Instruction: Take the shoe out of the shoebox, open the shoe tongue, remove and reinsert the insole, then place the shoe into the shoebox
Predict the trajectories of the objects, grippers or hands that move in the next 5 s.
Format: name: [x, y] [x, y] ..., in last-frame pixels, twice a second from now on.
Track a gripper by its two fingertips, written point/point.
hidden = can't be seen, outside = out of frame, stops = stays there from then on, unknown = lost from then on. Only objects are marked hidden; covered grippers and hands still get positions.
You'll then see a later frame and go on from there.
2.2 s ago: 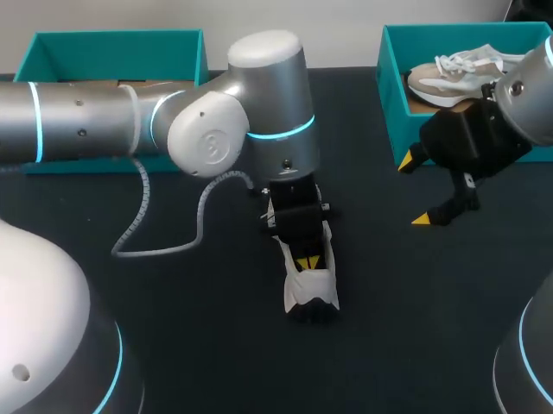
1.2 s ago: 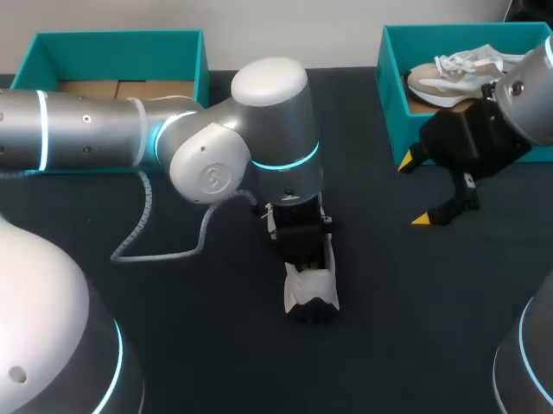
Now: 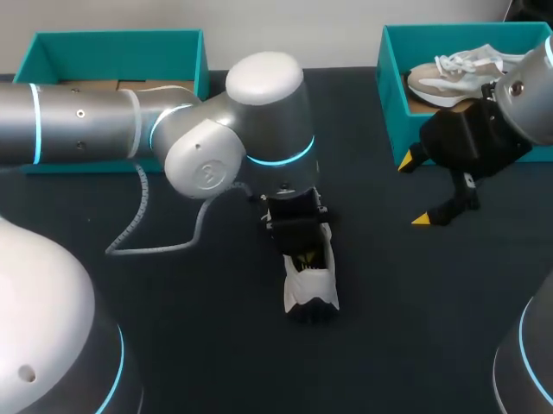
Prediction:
robot's left gripper: [306, 261]/[305, 261] [307, 269]/[306, 269] [316, 286]/[315, 286] [316, 296]/[315, 296] [317, 293]/[316, 292] [311, 273]/[311, 273] [309, 276]/[309, 276] [315, 264]/[314, 264] [311, 272]/[311, 272] [315, 259]/[315, 259] [300, 239]/[300, 239]

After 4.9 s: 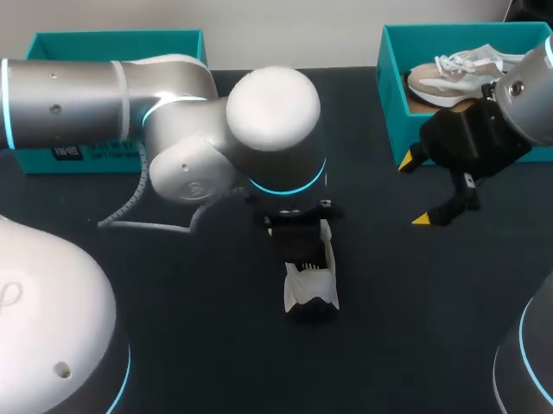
robot's left gripper: [304, 241]/[303, 241] [312, 240]/[290, 241] [326, 240]/[280, 240] [326, 225]/[279, 225] [316, 194]/[269, 194] [307, 200]/[289, 200] [311, 215]/[294, 214] [306, 231]/[292, 230] [308, 244]/[296, 244] [305, 236]/[279, 246] [308, 234]/[267, 261]

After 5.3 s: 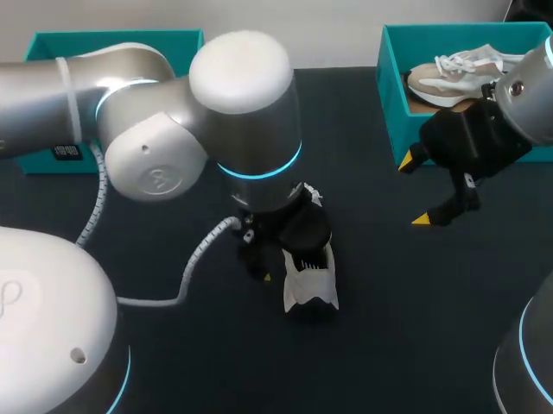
white sneaker with black logo: [303, 249] [303, 249] [303, 249] [303, 249] [303, 249] [300, 249] [294, 220] [278, 180] [260, 147] [219, 118] [160, 88]
robot's left gripper: [297, 238]/[266, 276] [289, 242]/[280, 286] [305, 263]/[304, 309] [309, 271]/[314, 316] [310, 284]/[313, 320] [310, 308]/[311, 317] [301, 287]/[301, 295] [274, 237]/[272, 245] [263, 213]/[260, 220] [207, 174]/[203, 180] [118, 127]/[113, 133]

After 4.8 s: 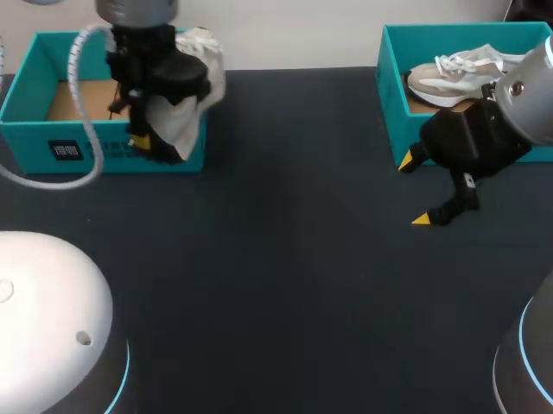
white sneaker with black logo: [179, 95] [131, 77] [84, 59] [61, 47] [37, 35] [36, 33] [47, 35] [61, 42] [67, 62] [69, 65] [79, 53]
robot's left gripper: [152, 146]/[146, 152] [64, 108]/[58, 113] [55, 104]/[49, 109] [31, 92]/[24, 97] [5, 75]/outside [8, 73]/[2, 78] outside outside outside outside [5, 52]/outside

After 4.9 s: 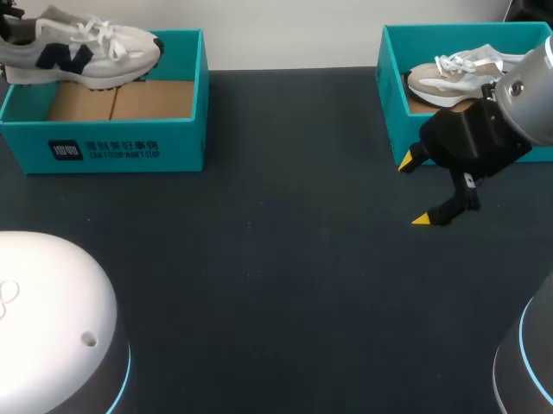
white sneaker with black logo: [76, 52] [92, 62] [100, 81] [104, 99] [103, 108] [104, 116] [105, 122] stops
robot's left gripper: [2, 52]/outside [21, 64]/[13, 62] [32, 83]/[24, 81] [38, 105]/[30, 103] [35, 120]/[27, 118] [37, 130]/[29, 128] [42, 137]/[35, 135] [50, 139]/[32, 135] [50, 129]/[30, 125] [53, 115]/[23, 110] [35, 95]/[3, 95]

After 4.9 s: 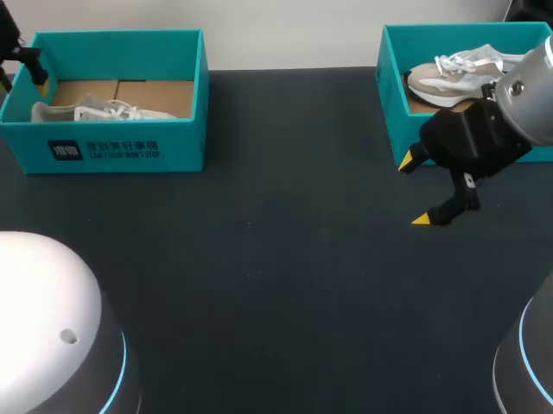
robot's left gripper: [42, 97]/[10, 95] [10, 109]/outside outside stops
robot's right gripper: [416, 226]/[404, 178] [421, 205]/[418, 159] [427, 154]/[447, 117] [423, 156]/[453, 122] [450, 105]/[495, 88] [466, 65]/[511, 58] [468, 58]/[511, 53] [495, 63]/[538, 64] [506, 52]/[547, 54] [517, 63]/[542, 64] [524, 69]/[543, 69]

